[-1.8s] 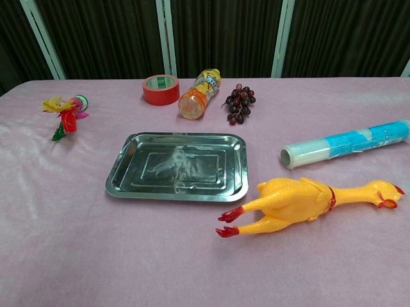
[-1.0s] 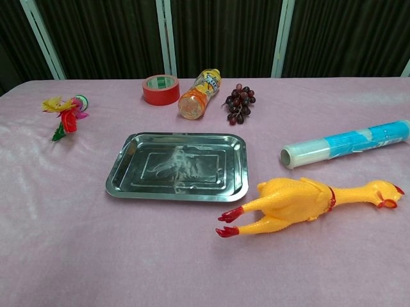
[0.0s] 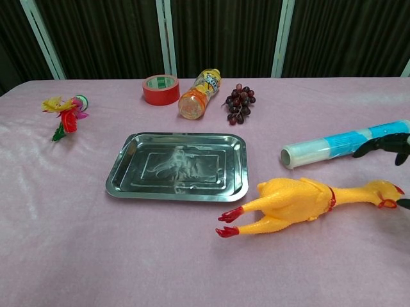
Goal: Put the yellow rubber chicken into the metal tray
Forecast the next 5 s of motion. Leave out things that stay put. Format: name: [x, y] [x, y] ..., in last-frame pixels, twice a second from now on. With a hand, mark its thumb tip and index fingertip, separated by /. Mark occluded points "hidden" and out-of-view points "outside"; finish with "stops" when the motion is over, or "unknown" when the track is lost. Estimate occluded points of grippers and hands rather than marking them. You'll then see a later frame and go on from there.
yellow rubber chicken: [306, 203] [305, 203] [301, 202] [306, 195] [330, 168] [327, 147] [292, 137] [269, 129] [262, 124] [262, 122] [263, 118]
left robot hand: outside outside outside outside outside [22, 135]/[63, 40] [116, 126]/[151, 40] [191, 137]/[209, 65] [223, 137]/[231, 83] [228, 129]/[228, 93] [229, 124]/[223, 95]
right robot hand: [397, 202]/[354, 156] [361, 216]/[324, 178] [337, 209]/[311, 182] [339, 195]/[317, 176] [369, 170]/[346, 149] [371, 150]/[345, 125] [334, 138]/[311, 115] [310, 130]/[288, 108] [303, 125]/[282, 103] [303, 122]/[283, 100] [305, 120]/[285, 98]

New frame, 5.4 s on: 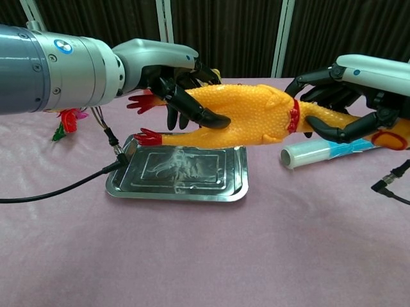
yellow rubber chicken: [265, 116] [272, 109] [274, 107] [275, 106] [277, 106] [279, 107] [271, 109] [269, 108] [272, 109] [280, 109] [282, 108]
left robot hand: [229, 122]/[222, 93] [223, 124]/[226, 78] [227, 122]/[226, 77] [232, 113]/[225, 84] [233, 113]/[225, 84] [228, 118]/[223, 64] [240, 120]/[232, 72] [244, 118]/[234, 76] [245, 118]/[235, 69] [230, 100]/[220, 45] [147, 61]/[124, 29]
right robot hand: [307, 118]/[286, 97] [312, 112]/[293, 90] [315, 111]/[296, 89] [318, 111]/[298, 88] [320, 112]/[299, 88] [322, 111]/[300, 88] [315, 111]/[294, 87] [314, 110]/[293, 87] [318, 111]/[296, 87] [324, 112]/[303, 88] [322, 112]/[303, 89]

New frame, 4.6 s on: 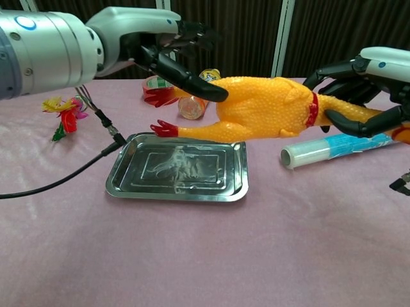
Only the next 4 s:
yellow rubber chicken: [282, 109] [283, 108] [233, 124] [191, 139] [181, 148] [178, 160] [179, 166] stops
left robot hand: [227, 95]/[217, 40] [127, 52]/[101, 27] outside outside outside outside outside outside outside
right robot hand: [325, 113]/[304, 88] [321, 111]/[302, 90] [268, 123]/[253, 106] [223, 135]/[209, 121] [211, 143]/[200, 129] [208, 155]/[188, 120] [227, 132]/[205, 95] [331, 79]/[308, 64] outside

